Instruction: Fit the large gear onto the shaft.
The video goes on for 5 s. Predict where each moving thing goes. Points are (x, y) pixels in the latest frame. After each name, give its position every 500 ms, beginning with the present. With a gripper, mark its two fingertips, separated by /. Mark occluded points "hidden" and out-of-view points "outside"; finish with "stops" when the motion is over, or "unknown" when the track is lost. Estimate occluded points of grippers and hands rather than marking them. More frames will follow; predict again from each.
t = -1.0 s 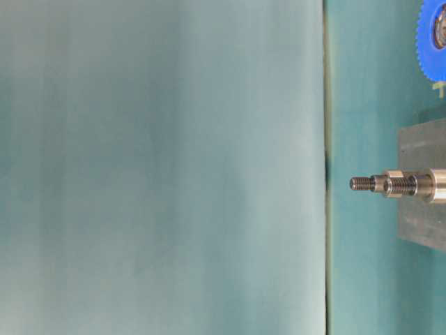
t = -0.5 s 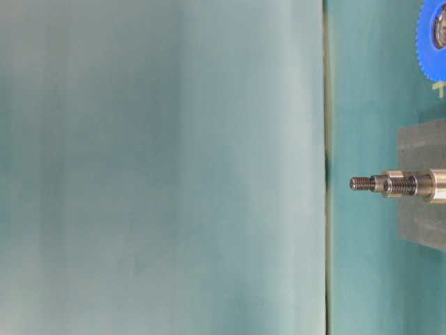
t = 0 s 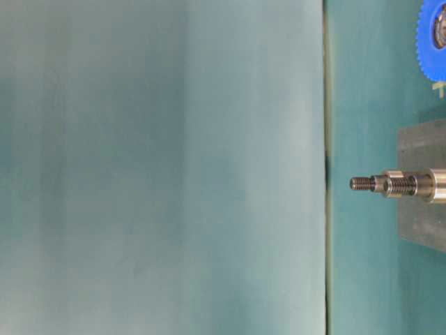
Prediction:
large blue gear: (444, 29) (444, 29) (444, 29) (444, 29) (444, 29) (427, 49) (355, 136) (348, 177) (347, 185) (350, 186) (351, 186)
black robot gripper: outside (342, 8)/(346, 1) (411, 20)/(411, 14) (443, 28)/(441, 19) (445, 30)/(445, 16) (429, 48)/(428, 39) (349, 135)/(349, 127) (340, 176)/(337, 170) (340, 184)/(336, 177) (342, 185)/(339, 177) (344, 185)/(340, 177)

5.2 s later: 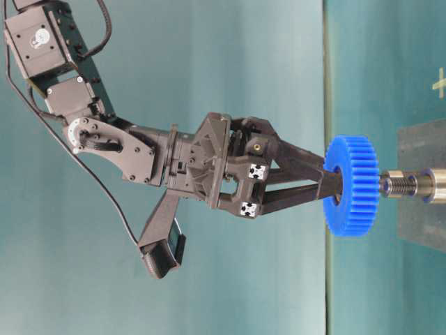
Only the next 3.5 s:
large blue gear: (351, 186) (367, 183) (371, 183) stops
black robot gripper: (344, 185)/(340, 177) (353, 183)/(341, 165) (359, 191)/(346, 172) (363, 201)/(351, 185) (335, 201)/(325, 185) (274, 167)/(268, 152) (271, 81)/(271, 73) (284, 21)/(293, 7)

